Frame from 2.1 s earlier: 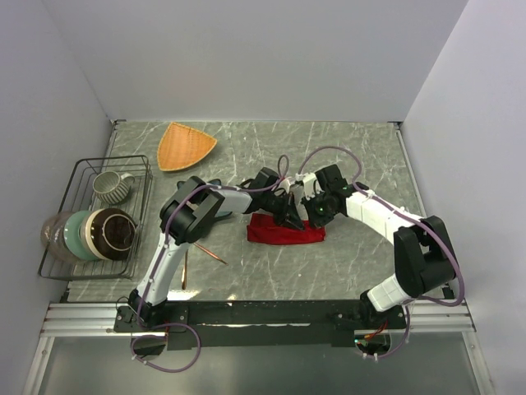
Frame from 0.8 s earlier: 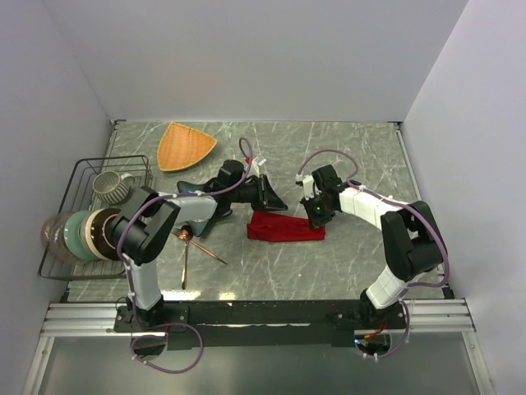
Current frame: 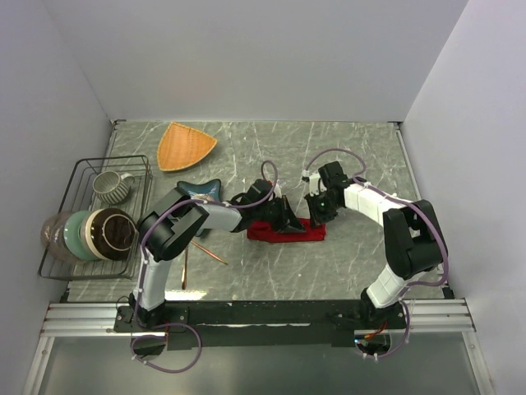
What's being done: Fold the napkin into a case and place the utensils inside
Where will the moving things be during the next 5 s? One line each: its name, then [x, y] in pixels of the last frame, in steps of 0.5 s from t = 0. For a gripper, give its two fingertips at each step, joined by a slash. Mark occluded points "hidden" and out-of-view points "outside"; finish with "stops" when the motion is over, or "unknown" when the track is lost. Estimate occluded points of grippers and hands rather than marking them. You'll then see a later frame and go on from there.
robot's left gripper: [305, 230]/[305, 230] [307, 229]/[307, 229] [310, 230]/[310, 230] [313, 228]/[313, 228] [315, 229]/[315, 229] [312, 227]/[312, 227] [291, 209]/[296, 205] [268, 211]/[276, 219] [276, 220]/[280, 230] [280, 222]/[281, 226] [281, 221]/[283, 229]

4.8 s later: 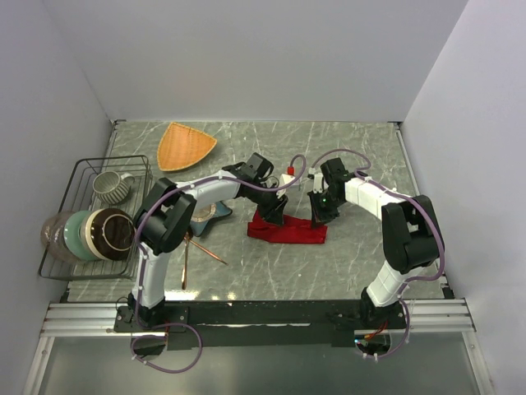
robot's left gripper: [282, 221]/[283, 226] [282, 226]/[283, 229] [285, 228]/[285, 228] [292, 215]/[292, 215] [290, 220]/[290, 220] [290, 221]/[290, 221] [290, 221]/[290, 221] [288, 222]/[288, 222] [284, 233]/[284, 233] stops
robot's right gripper: [312, 227]/[312, 227] [312, 227]/[312, 227] [312, 227]/[312, 227] [312, 227]/[312, 227] [310, 225]/[313, 224] [305, 200]/[310, 201] [293, 206]/[298, 206] [285, 210]/[288, 210] [280, 222]/[280, 222] [278, 226]/[278, 226] [277, 228]/[277, 228]

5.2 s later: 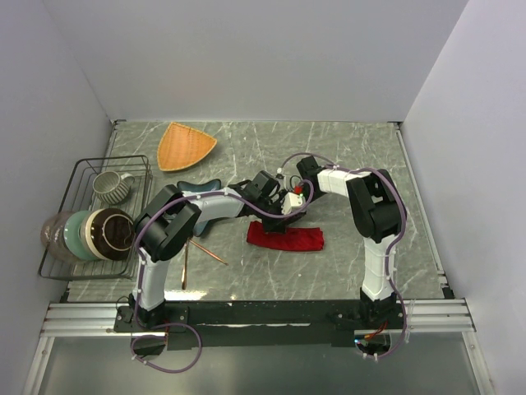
robot's right gripper: [277, 228]/[277, 228] [293, 203]/[304, 202] [330, 207]/[347, 204] [311, 233]/[323, 221] [306, 233]/[315, 223] [312, 234]/[315, 229] [315, 234]/[315, 234] [310, 231]/[317, 222] [317, 212]/[329, 204] [309, 222]/[312, 224] [299, 226]/[301, 229]

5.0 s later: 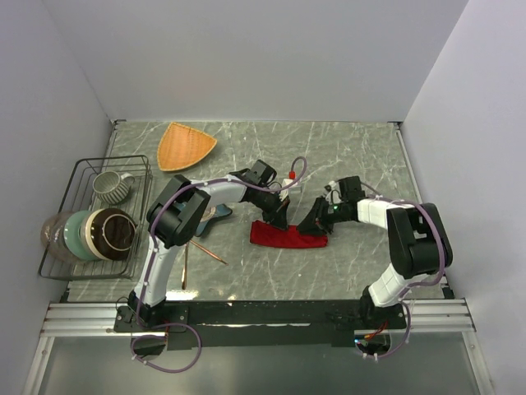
robot's left gripper: [287, 230]/[287, 230] [280, 224]/[282, 227] [278, 223]/[279, 223] [275, 223]/[279, 225] [282, 218]/[284, 228] [285, 225]/[286, 230] [286, 231]/[286, 231] [286, 231]/[286, 231] [280, 227]/[280, 227] stops
robot's right gripper: [296, 229]/[299, 231] [296, 233]/[297, 234] [296, 233]/[297, 234] [297, 234]/[297, 234] [297, 234]/[297, 234] [297, 234]/[297, 234] [300, 224]/[302, 226] [311, 236]/[313, 238] [313, 211]/[320, 217] [311, 203]/[322, 198] [291, 209]/[298, 199]

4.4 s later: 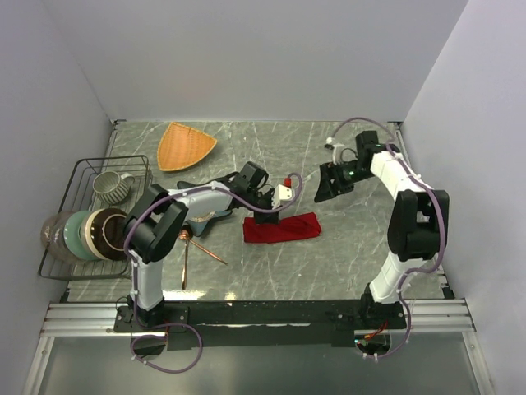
red folded napkin: [281, 229] [281, 229] [282, 230] [282, 230] [282, 230] [281, 230] [292, 195] [290, 185] [289, 198] [287, 202] [286, 204]
robot's left gripper: [279, 223]/[279, 223] [279, 224]/[279, 224] [279, 224]/[279, 224] [280, 225]/[280, 225] [280, 226]/[280, 226] [279, 224]/[279, 225] [258, 172]/[264, 199] [224, 166]/[239, 185] [211, 176]/[230, 192] [208, 175]/[227, 191] [222, 174]/[229, 179]
robot's right gripper: [315, 200]/[326, 196] [292, 208]/[299, 198] [284, 214]/[288, 204] [285, 224]/[288, 215] [285, 230]/[288, 222] [285, 227]/[285, 227] [294, 200]/[294, 200] [295, 184]/[295, 184] [292, 203]/[292, 203] [284, 220]/[288, 205] [279, 204]/[290, 181]

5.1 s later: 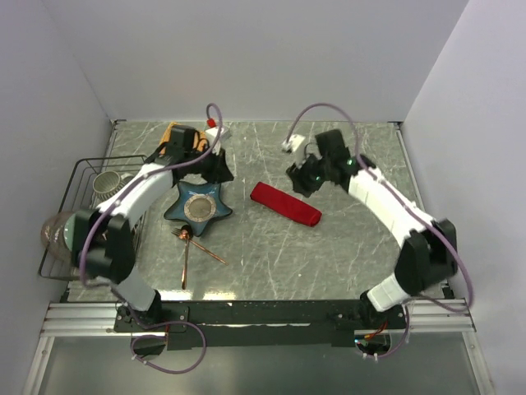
red folded napkin: [285, 204] [285, 204] [285, 206] [285, 208] [284, 210] [277, 215] [266, 219] stops
robot's left gripper: [233, 178]/[234, 178] [263, 193]/[263, 193] [259, 201]/[259, 201] [259, 188]/[263, 191] [241, 173]/[257, 184] [186, 148]/[210, 153] [166, 207]/[188, 198] [173, 236]/[175, 234] [177, 249]/[188, 246] [180, 250]/[189, 249] [189, 233]/[199, 233]
robot's right gripper: [294, 191]/[302, 179] [302, 221]/[308, 218] [297, 233]/[303, 232] [302, 197]/[315, 194] [302, 216]/[319, 213] [286, 248]/[301, 244] [271, 258]/[286, 254] [290, 234]/[309, 228] [297, 229]/[316, 224] [301, 219]/[319, 215] [302, 216]/[321, 213]

